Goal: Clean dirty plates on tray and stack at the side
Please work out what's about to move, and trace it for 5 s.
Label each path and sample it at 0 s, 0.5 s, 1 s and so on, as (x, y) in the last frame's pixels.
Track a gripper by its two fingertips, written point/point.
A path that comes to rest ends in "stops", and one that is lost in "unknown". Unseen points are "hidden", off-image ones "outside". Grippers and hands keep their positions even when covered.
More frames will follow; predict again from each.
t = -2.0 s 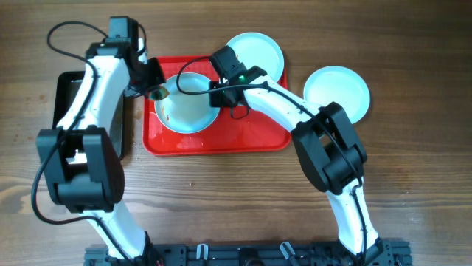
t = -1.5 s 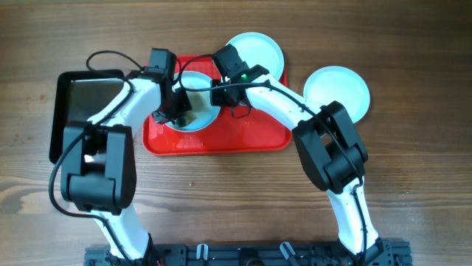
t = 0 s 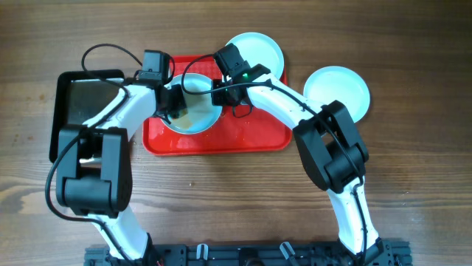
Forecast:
light blue plate: (192, 103) (192, 99) (191, 98) (188, 93) (188, 99) (186, 106) (190, 106) (205, 92) (217, 66) (229, 67) (249, 83)
green and yellow sponge: (178, 112) (180, 115) (174, 108) (170, 100) (164, 97) (151, 100) (138, 106) stops
robot's left gripper: (176, 105)/(176, 105) (183, 112)/(183, 112) (167, 102)/(167, 101) (158, 90)/(159, 90) (149, 72)/(149, 72) (130, 83)/(130, 83) (132, 100)/(133, 99) stops
robot's right gripper: (220, 97)/(220, 97) (220, 96)/(221, 96) (220, 96)/(220, 96) (217, 96)/(217, 96) (216, 96)/(216, 96) (210, 98)/(222, 98) (213, 107)/(213, 107) (241, 84)/(242, 84) (243, 72)/(243, 72) (241, 65)/(241, 65) (294, 66)/(295, 66)

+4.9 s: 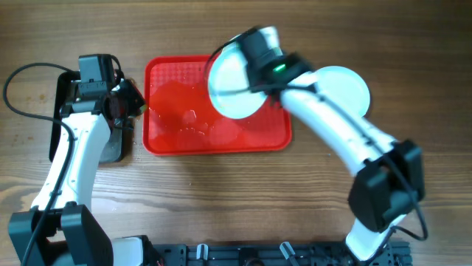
light blue plate: (239, 82) (287, 88) (335, 95) stops
light blue plate: (252, 63) (252, 63) (252, 63) (252, 63) (244, 68) (223, 92) (212, 106) (212, 106) (210, 104) (205, 101) (204, 99)
green and yellow sponge: (139, 107) (140, 108) (141, 109) (141, 109) (141, 109) (141, 109) (141, 109) (141, 109) (141, 109) (141, 108) (148, 88)
robot's left gripper: (131, 100)/(132, 100) (131, 100)/(132, 100) (133, 102)/(133, 102) (133, 102)/(133, 102) (133, 102)/(133, 102) (133, 103)/(133, 102) (133, 103)/(133, 102) (133, 103)/(133, 102) (133, 103)/(133, 102) (133, 103)/(133, 102) (142, 87)/(142, 87)
robot's right gripper: (273, 70)/(273, 70) (372, 83)/(373, 83) (354, 94)/(372, 106) (277, 56)/(297, 62) (268, 79)/(274, 82) (250, 98)/(250, 98) (224, 108)/(255, 104) (215, 86)/(241, 70) (230, 87)/(236, 85) (229, 99)/(246, 99) (231, 97)/(240, 97)

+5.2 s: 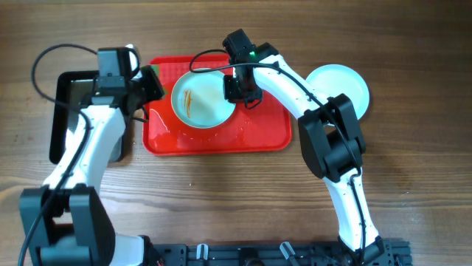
light blue plate: (204, 98) (202, 103) (201, 104) (201, 104) (201, 105) (202, 107) (202, 108) (199, 105) (195, 103) (193, 100) (196, 97)
green and yellow sponge: (153, 75) (162, 78) (183, 76) (183, 85) (185, 93) (186, 103) (188, 115) (182, 110) (172, 96) (155, 91) (168, 92)
robot's left gripper: (155, 84)/(155, 83) (162, 84)/(163, 84) (183, 78)/(183, 78) (179, 82)/(179, 82) (180, 91)/(181, 91) (184, 101)/(184, 101) (189, 115)/(189, 115) (186, 120)/(186, 120) (178, 97)/(178, 97) (144, 86)/(144, 86) (158, 83)/(159, 83)
robot's right gripper: (232, 100)/(237, 100) (233, 103)/(233, 103) (232, 103)/(232, 103) (232, 102)/(232, 102) (232, 102)/(232, 102) (232, 102)/(232, 102) (232, 102)/(232, 102) (230, 102)/(230, 102) (217, 90)/(233, 88) (209, 91)/(217, 86) (229, 96)/(229, 96)

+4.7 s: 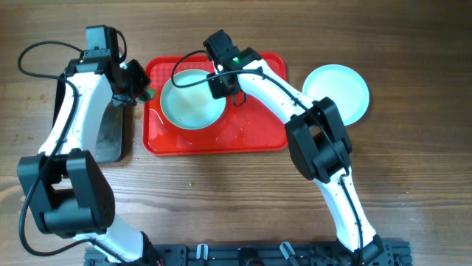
light blue plate: (193, 99) (198, 96) (196, 97) (194, 98) (192, 100) (192, 100) (223, 86) (232, 83) (240, 80) (248, 76) (277, 83)
green and yellow sponge: (147, 94) (181, 92) (186, 95) (175, 94) (164, 92) (154, 104) (155, 110) (155, 110) (155, 110) (155, 110) (139, 106)
robot's left gripper: (143, 87)/(143, 87) (180, 86)/(180, 86) (195, 94)/(195, 94) (174, 103)/(174, 103) (161, 87)/(161, 87) (152, 98)/(152, 98) (154, 103)/(154, 103) stops
robot's right gripper: (223, 88)/(223, 88) (228, 97)/(228, 97) (228, 97)/(228, 97) (223, 98)/(224, 98) (223, 98)/(224, 98) (222, 99)/(225, 99) (255, 84)/(255, 84) (276, 57)/(276, 57) (270, 48)/(270, 48) (276, 62)/(276, 62) (381, 72)/(381, 72)

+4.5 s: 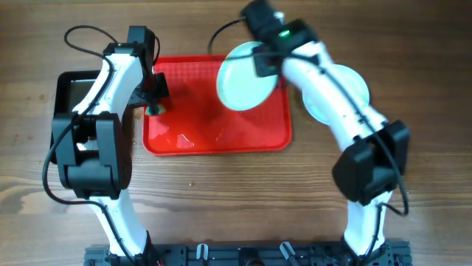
light blue plate: (248, 76) (277, 83) (307, 89) (336, 95) stops
green and yellow sponge: (155, 110) (139, 106) (123, 101) (108, 97) (99, 110) (91, 122) stops
robot's left gripper: (154, 102)/(154, 102) (154, 102)/(154, 102) (155, 101)/(155, 101) (103, 90)/(105, 89) (75, 129)/(101, 108) (64, 94)/(100, 69) (65, 94)/(100, 69) (65, 94)/(101, 69) (66, 95)/(101, 70) (66, 95)/(101, 70) (74, 90)/(112, 67)
robot's right gripper: (276, 62)/(276, 62) (381, 72)/(381, 72) (365, 100)/(373, 104) (302, 59)/(317, 62) (288, 61)/(306, 62) (304, 37)/(334, 37) (321, 46)/(370, 41) (328, 83)/(377, 67) (324, 135)/(364, 128) (323, 138)/(359, 133) (323, 138)/(359, 133)

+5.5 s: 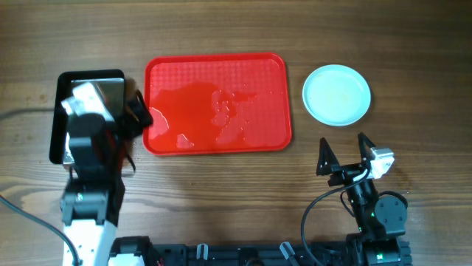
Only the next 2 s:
robot's left gripper: (101, 109)/(137, 93) (113, 140)/(148, 131) (115, 144)/(150, 137) stops

